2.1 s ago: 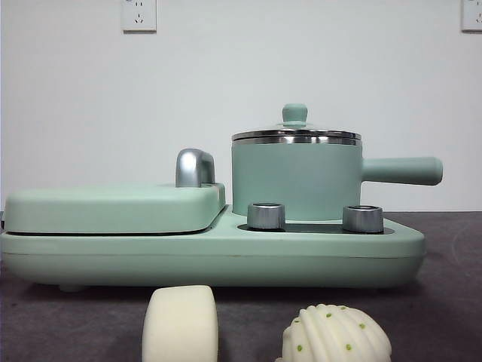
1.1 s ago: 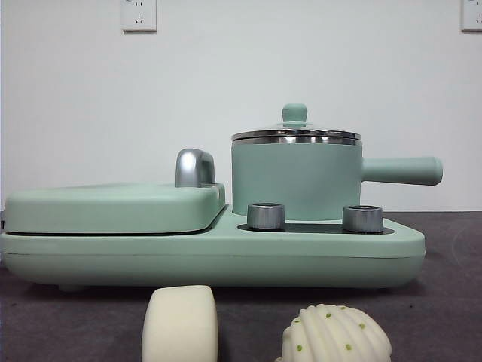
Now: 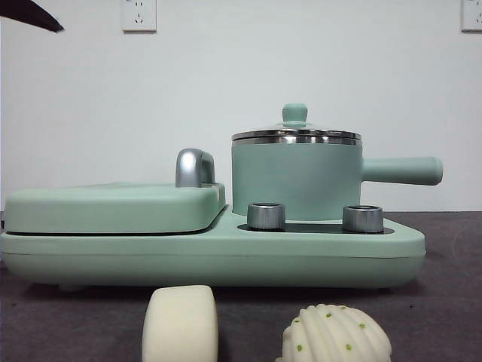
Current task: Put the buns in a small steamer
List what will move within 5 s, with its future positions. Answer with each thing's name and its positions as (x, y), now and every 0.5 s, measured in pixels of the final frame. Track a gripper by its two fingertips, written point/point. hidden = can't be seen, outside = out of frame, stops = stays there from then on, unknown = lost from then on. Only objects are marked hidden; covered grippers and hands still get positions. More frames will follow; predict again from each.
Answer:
glass lid with green knob: (296, 127) (296, 127) (296, 127) (296, 127) (296, 127) (296, 127) (290, 116) (271, 94) (201, 97) (142, 99) (136, 99)
left gripper: (63, 30)/(94, 0) (131, 40)/(169, 1) (190, 81)/(234, 51) (255, 104)/(304, 79) (277, 120)/(317, 106) (284, 122)/(308, 116) (278, 109)/(299, 107) (259, 82)/(281, 80) (193, 87)/(212, 86) (134, 88)/(154, 88) (129, 88)/(148, 88)
right gripper: outside outside outside outside outside outside outside outside outside (201, 99)/(293, 160) (112, 328)/(232, 319)

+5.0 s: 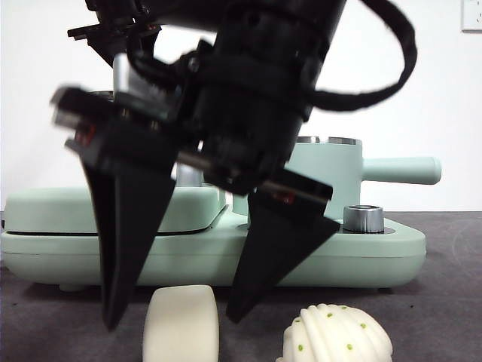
glass lid with green knob: (136, 99) hidden (123, 100) (129, 99) stops
smooth white bun: (181, 330) (191, 306) (269, 75) (280, 150) hidden hidden hidden hidden hidden hidden hidden
ridged bun with green specks: (335, 340) (335, 340) (335, 340) (335, 340) (335, 340) (335, 340) (335, 340) (335, 340) (335, 340) (313, 256) (327, 73)
left gripper: (129, 87)/(148, 87) (124, 88)/(144, 88) (115, 90)/(134, 90) (120, 89)/(139, 88) stops
right gripper: (110, 330)/(233, 321) (164, 293)/(220, 281) (255, 67)/(285, 65) (266, 144)/(288, 143) (251, 150)/(294, 159) (246, 66)/(294, 83) (298, 26)/(368, 52) (299, 241)/(389, 236) (297, 354)/(378, 334) (285, 247)/(341, 238) (311, 68)/(345, 66)

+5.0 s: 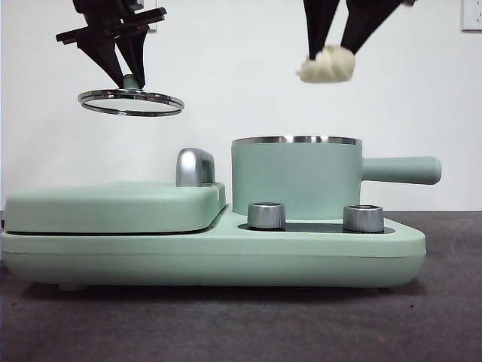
glass lid with green knob: (131, 99) (131, 99) (131, 99) (138, 98) (178, 95) (245, 85) (289, 83) (295, 116) (298, 125) stops
left gripper: (123, 88)/(142, 88) (123, 88)/(142, 88) (123, 88)/(142, 88) (130, 88)/(149, 87) (168, 82)/(188, 81) (231, 69)/(254, 68) (273, 66)/(299, 64) (280, 104)/(305, 102) (284, 119)/(307, 116) (283, 122)/(313, 116) (275, 121)/(337, 103)
right gripper: (313, 60)/(345, 58) (310, 135)/(337, 132) (304, 154)/(335, 153) (288, 116)/(336, 122) outside outside outside outside outside outside outside

